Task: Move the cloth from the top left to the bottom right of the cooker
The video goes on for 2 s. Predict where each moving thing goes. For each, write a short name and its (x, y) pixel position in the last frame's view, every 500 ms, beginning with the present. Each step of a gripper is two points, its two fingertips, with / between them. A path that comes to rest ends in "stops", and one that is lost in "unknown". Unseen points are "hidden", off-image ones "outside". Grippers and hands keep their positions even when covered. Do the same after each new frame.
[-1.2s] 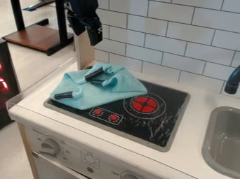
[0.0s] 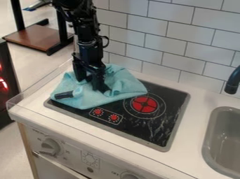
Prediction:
light blue cloth: (98, 86) (102, 87) (115, 90) (136, 102) (139, 110)
black robot gripper: (80, 82)/(96, 90) (84, 83)/(100, 92) (97, 85)/(113, 96) (117, 94)/(132, 108) (120, 101)/(134, 115)

